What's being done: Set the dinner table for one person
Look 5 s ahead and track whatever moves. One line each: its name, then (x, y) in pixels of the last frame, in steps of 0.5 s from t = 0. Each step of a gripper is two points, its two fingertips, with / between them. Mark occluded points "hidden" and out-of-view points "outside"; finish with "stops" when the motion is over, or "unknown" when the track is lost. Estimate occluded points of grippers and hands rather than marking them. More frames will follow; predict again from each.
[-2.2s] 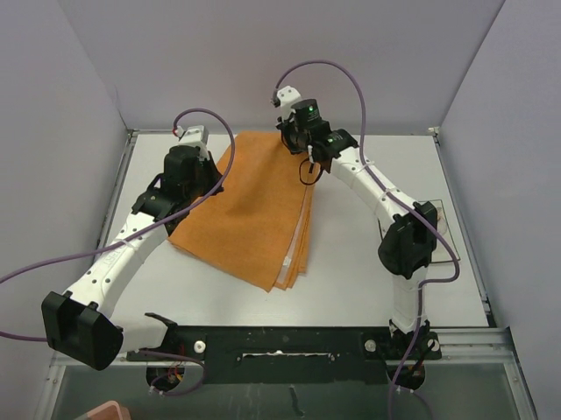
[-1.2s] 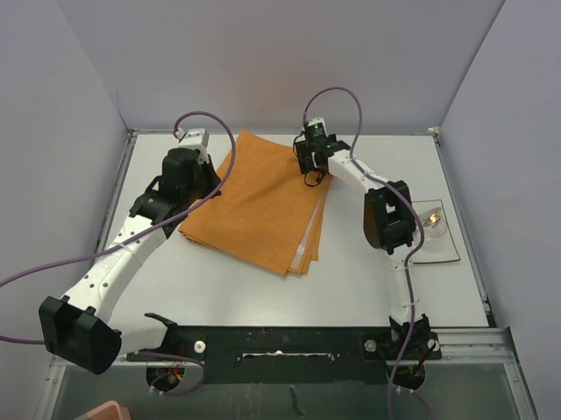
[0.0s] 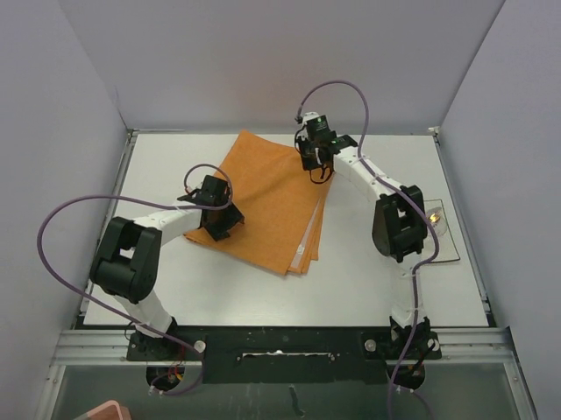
orange cloth placemat: (262, 205) (258, 216) (251, 236) (249, 240) (249, 240) (249, 240) (249, 240) (250, 239) (257, 233) (266, 223) (267, 224)
robot's left gripper: (229, 235)/(242, 223) (231, 223)/(233, 222) (225, 218)/(226, 217) (211, 221)/(227, 211) (188, 238)/(206, 226) (185, 241)/(203, 229) (183, 236)/(202, 226) (183, 229)/(203, 219) stops
robot's right gripper: (304, 166)/(306, 165) (304, 192)/(306, 192) (290, 241)/(292, 240) (281, 200)/(300, 193) (313, 193)/(330, 191) (307, 203)/(323, 200) (295, 199)/(311, 196) (299, 200)/(301, 199) (305, 186)/(308, 185) (309, 173)/(312, 172) (309, 172)/(313, 171)

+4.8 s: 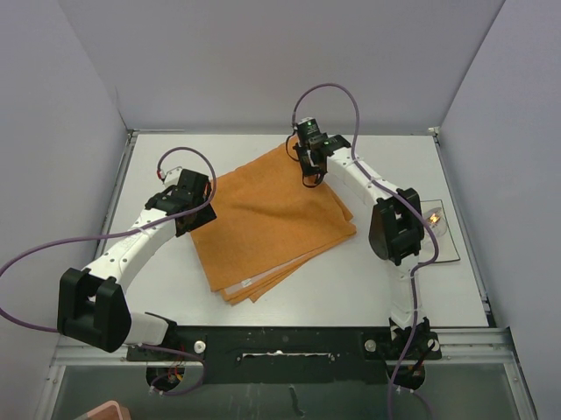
orange cloth placemat: (267, 221) (267, 229) (266, 238) (266, 238) (266, 238) (266, 238) (266, 238) (266, 238) (266, 238) (271, 235) (279, 230)
robot's right gripper: (309, 172)/(313, 171) (314, 187)/(317, 186) (328, 214)/(331, 213) (322, 189)/(339, 186) (320, 206)/(334, 203) (327, 195)/(341, 192) (323, 200)/(336, 196) (325, 198)/(336, 195) (328, 199)/(331, 199) (329, 180)/(331, 179) (339, 171)/(341, 171)

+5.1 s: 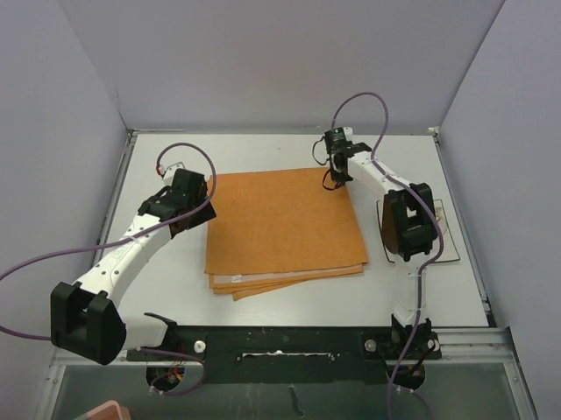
orange cloth placemat: (282, 229) (282, 229) (282, 229) (281, 228) (279, 224) (280, 218) (285, 213) stops
robot's left gripper: (189, 223)/(208, 215) (202, 215)/(222, 210) (222, 205)/(224, 205) (223, 195)/(225, 195) (228, 185)/(230, 184) (230, 181)/(231, 180) (229, 180)/(231, 180) (233, 176)/(234, 176) (236, 173)/(237, 172) (235, 172)/(241, 171) (229, 151)/(251, 155)
robot's right gripper: (343, 180)/(345, 180) (325, 175)/(344, 172) (335, 219)/(338, 218) (336, 233)/(339, 233) (330, 241)/(332, 240) (330, 237)/(332, 237) (338, 221)/(340, 221) (338, 221)/(340, 221) (337, 222)/(339, 221) (337, 221)/(339, 220) (333, 188)/(349, 187)

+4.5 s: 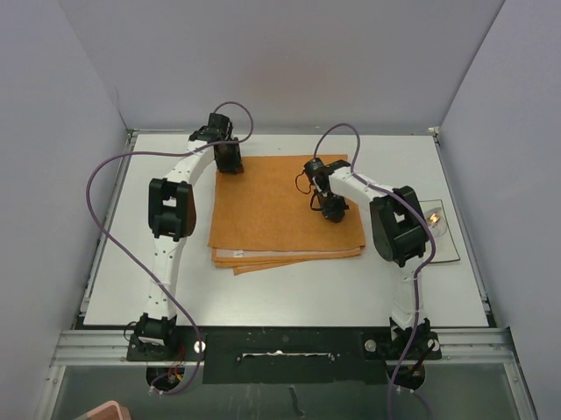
clear drinking glass: (432, 226) hidden hidden (426, 233) (426, 234) (425, 237) (422, 226) (411, 203) (359, 173) (336, 174) (334, 172)
robot's left gripper: (235, 172)/(243, 171) (230, 151)/(253, 156) (222, 196)/(246, 205) (224, 200)/(248, 209) stops
robot's right gripper: (337, 221)/(339, 220) (335, 184)/(352, 184) (381, 202)/(406, 216) (420, 210)/(434, 232) (420, 214)/(429, 231) (408, 221)/(420, 235) (416, 226)/(418, 228) (396, 180)/(399, 181) (346, 167)/(349, 167) (324, 167)/(327, 167) (322, 169)/(324, 168)

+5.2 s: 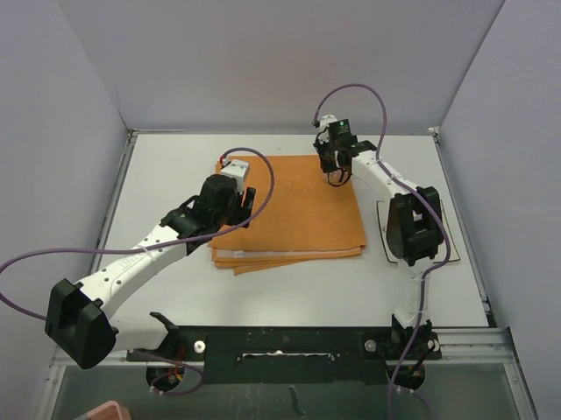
robot's left gripper: (225, 204)/(248, 211) (225, 204)/(248, 211) (225, 204)/(248, 211) (225, 204)/(248, 211) (226, 204)/(248, 211) (233, 206)/(255, 213) (280, 195)/(296, 210) (276, 198)/(293, 213) stops
robot's right gripper: (322, 166)/(325, 165) (322, 159)/(325, 158) (324, 165)/(327, 164) (316, 166)/(328, 162) (307, 157)/(331, 148) (378, 152)/(402, 170) (391, 195)/(408, 219) (400, 215)/(413, 238) (399, 211)/(409, 228) (398, 216)/(407, 230) (397, 220)/(405, 232)

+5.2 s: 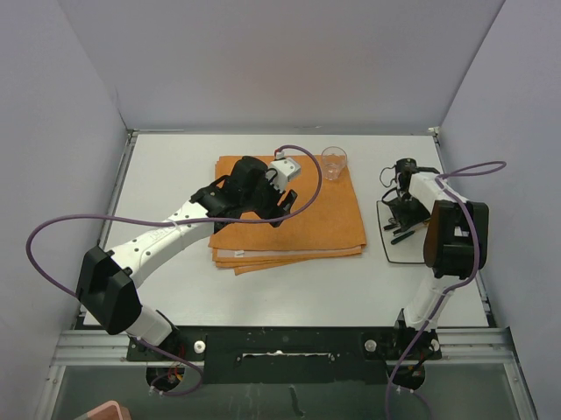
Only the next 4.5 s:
dark-handled gold knife: (415, 231) (415, 231) (415, 231) (415, 231) (415, 230) (415, 228) (413, 226) (411, 224) (396, 211) (373, 192)
dark-handled gold fork: (416, 224) (416, 224) (416, 224) (416, 224) (416, 224) (416, 224) (414, 223) (412, 221) (397, 209) (375, 190)
robot's left gripper: (272, 199)/(289, 214) (272, 198)/(289, 214) (272, 198)/(288, 214) (272, 198)/(288, 214) (272, 198)/(288, 214) (272, 198)/(288, 214) (271, 197)/(287, 213) (270, 196)/(287, 212) (268, 195)/(285, 211) (238, 181)/(260, 192)
robot's right gripper: (397, 218)/(404, 231) (397, 214)/(405, 226) (400, 210)/(412, 229) (404, 218)/(416, 237) (403, 220)/(415, 239) (403, 221)/(413, 237) (408, 227)/(410, 230) (407, 227)/(410, 230) (399, 214)/(403, 217) (368, 190)/(373, 192)

